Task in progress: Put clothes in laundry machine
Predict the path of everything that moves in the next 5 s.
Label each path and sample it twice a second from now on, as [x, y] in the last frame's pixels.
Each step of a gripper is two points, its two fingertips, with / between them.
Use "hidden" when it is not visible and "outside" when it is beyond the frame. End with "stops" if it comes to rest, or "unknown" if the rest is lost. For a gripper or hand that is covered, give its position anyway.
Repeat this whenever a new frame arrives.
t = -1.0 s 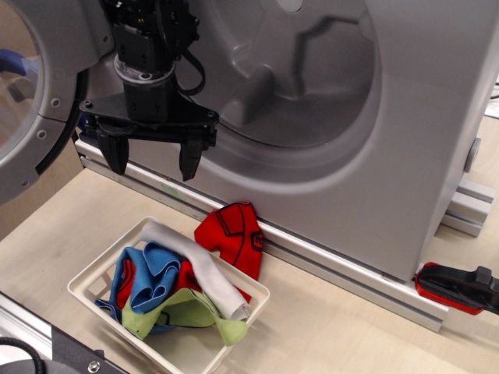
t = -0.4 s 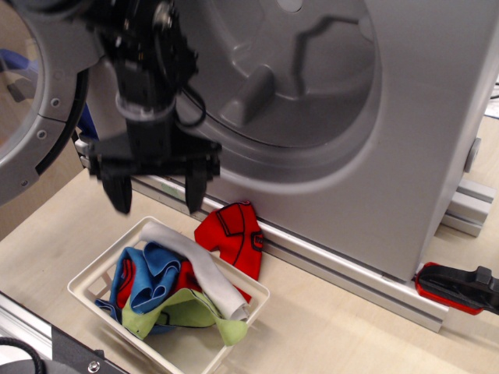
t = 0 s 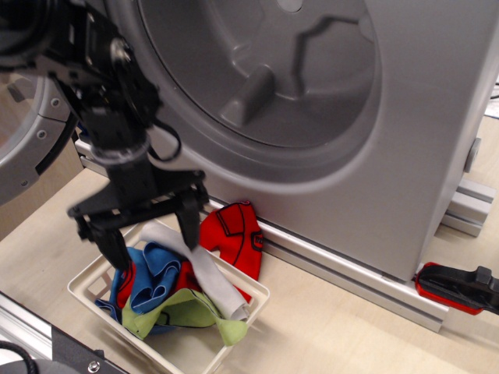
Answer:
cream plastic basket: [168, 300] [168, 300] [168, 300] [168, 300] [167, 299] [167, 299] [150, 297] [139, 295] stops
light blue cloth: [147, 277] [147, 284] [147, 292] [147, 297] [146, 302] [145, 302] [130, 299] [117, 276] [128, 245] [164, 177] [173, 129]
green cloth: [186, 314] [186, 315] [188, 316] [182, 326] [176, 337] [174, 339] [151, 337] [138, 316] [150, 288] [191, 221] [196, 168]
light grey cloth: [200, 266] [200, 268] [200, 271] [195, 279] [189, 287] [189, 289] [174, 288] [162, 266] [175, 238] [210, 174] [208, 129]
small red cloth: [159, 281] [159, 284] [159, 287] [156, 291] [153, 296] [152, 297] [133, 292] [120, 264] hidden hidden hidden
dark blue cloth: [129, 316] [129, 316] [129, 316] [128, 318] [127, 319] [127, 319] [111, 316] [97, 293] [113, 259] hidden [165, 145]
black robot gripper: [123, 268]/[192, 249] [149, 304]/[216, 278] [162, 316]/[231, 291] [157, 327]/[221, 309] [152, 338]/[212, 326] [156, 338]/[208, 329] [148, 337]/[173, 332] [138, 305]/[160, 301] [150, 272]/[172, 267] [188, 208]/[210, 203] [191, 157]/[214, 153]

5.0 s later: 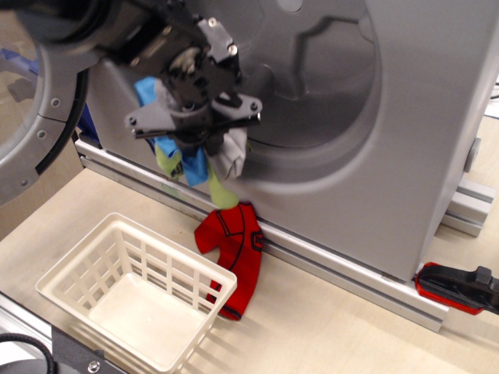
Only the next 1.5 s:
light blue cloth: [173, 129] [194, 106] [221, 87] [227, 85]
green cloth: [196, 168] [217, 143] [239, 121] [243, 118]
light grey cloth: [208, 129] [229, 108] [261, 89] [267, 87]
small red cloth: hidden [187, 93] [213, 74] [218, 72]
dark blue cloth: [165, 145] [177, 129] [198, 111] [202, 108]
black robot gripper: [191, 157]/[214, 153] [215, 130]/[238, 124] [247, 108]/[269, 101] [251, 107]/[274, 100]

